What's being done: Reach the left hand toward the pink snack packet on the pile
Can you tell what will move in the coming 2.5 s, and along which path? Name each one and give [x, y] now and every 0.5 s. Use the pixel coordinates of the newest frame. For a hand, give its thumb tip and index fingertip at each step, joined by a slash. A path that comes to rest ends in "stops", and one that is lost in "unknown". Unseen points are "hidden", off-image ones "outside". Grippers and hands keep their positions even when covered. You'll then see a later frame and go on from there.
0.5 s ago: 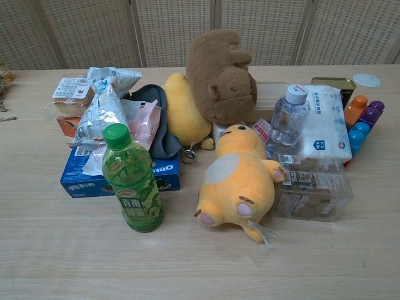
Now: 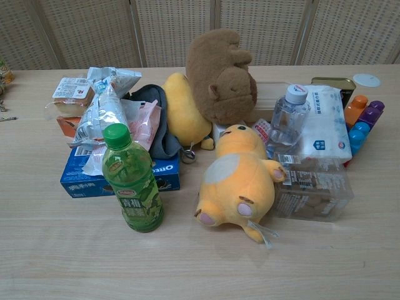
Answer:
silver and light blue snack bag: [105, 106] [105, 106] [105, 106] [105, 106] [109, 110] [100, 97]
five-fingered robot hand: outside outside [9, 108]/[84, 69] [54, 119]/[121, 79] [73, 126]/[144, 99] [75, 110]/[116, 92]

